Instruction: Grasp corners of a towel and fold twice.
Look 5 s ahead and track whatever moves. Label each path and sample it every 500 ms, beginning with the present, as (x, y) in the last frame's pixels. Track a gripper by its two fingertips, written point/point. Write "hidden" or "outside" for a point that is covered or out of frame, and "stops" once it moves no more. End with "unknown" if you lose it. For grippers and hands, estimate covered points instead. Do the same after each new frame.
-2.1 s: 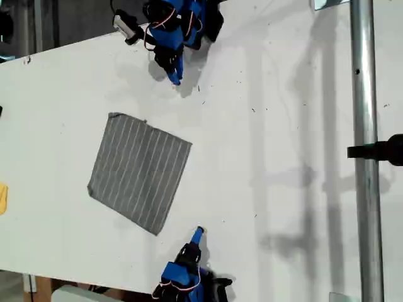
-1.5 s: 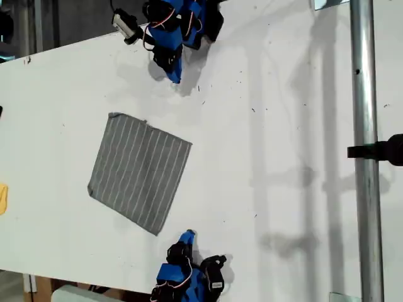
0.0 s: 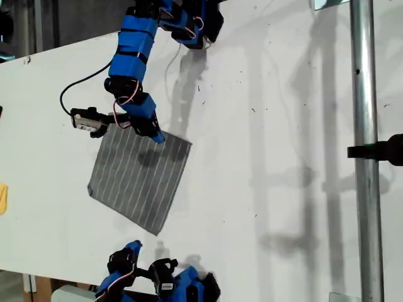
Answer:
gray striped towel: (139, 172) (139, 172) (139, 172) (139, 172) (138, 171) (138, 171) (139, 171) (140, 171) (146, 172) (152, 173) (167, 175)
robot's left gripper: (137, 237)/(137, 237) (133, 234)/(133, 234) (134, 234)/(134, 235) (135, 234)/(135, 234) (137, 234)/(137, 237) (143, 227)/(142, 239) (155, 225)/(155, 237) (157, 222)/(157, 230) (158, 223)/(157, 223) (167, 222)/(167, 222) (204, 223)/(204, 224)
robot's right gripper: (159, 140)/(159, 140) (158, 139)/(151, 124) (172, 143)/(164, 129) (177, 143)/(171, 133) (176, 145)/(176, 144) (177, 145)/(177, 145) (178, 146)/(178, 145) (180, 147)/(180, 147) (180, 147)/(180, 147) (185, 144)/(185, 144) (219, 139)/(218, 139)

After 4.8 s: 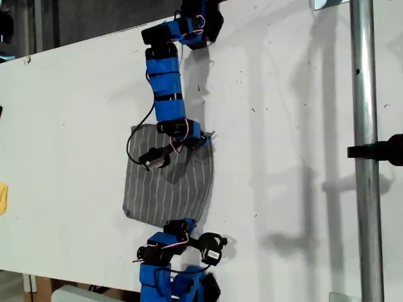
gray striped towel: (169, 176) (164, 175) (157, 173) (154, 170) (157, 171) (157, 171) (157, 170) stops
robot's left gripper: (191, 221)/(191, 221) (187, 221)/(187, 221) (138, 212)/(138, 213) (135, 209)/(135, 209) (154, 211)/(154, 212) (146, 217)/(144, 229) (163, 237)/(164, 245) (190, 231)/(190, 233) (196, 230)/(196, 231) stops
robot's right gripper: (205, 141)/(205, 141) (197, 141)/(197, 141) (146, 128)/(146, 128) (152, 130)/(152, 129) (166, 129)/(166, 129) (160, 120)/(154, 101) (165, 85)/(164, 61) (187, 72)/(192, 48) (168, 103)/(174, 80) (169, 127)/(171, 109) (166, 129)/(166, 128)

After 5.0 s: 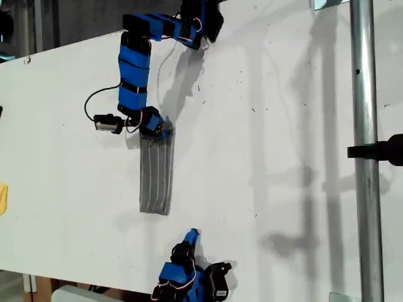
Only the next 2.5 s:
gray striped towel: (156, 167) (172, 144) (185, 125) (183, 127) stops
robot's right gripper: (166, 129)/(166, 128) (185, 77)/(185, 76) (184, 128)/(184, 126) (142, 116)/(147, 103) (176, 82)/(176, 81) (184, 82)/(187, 76)

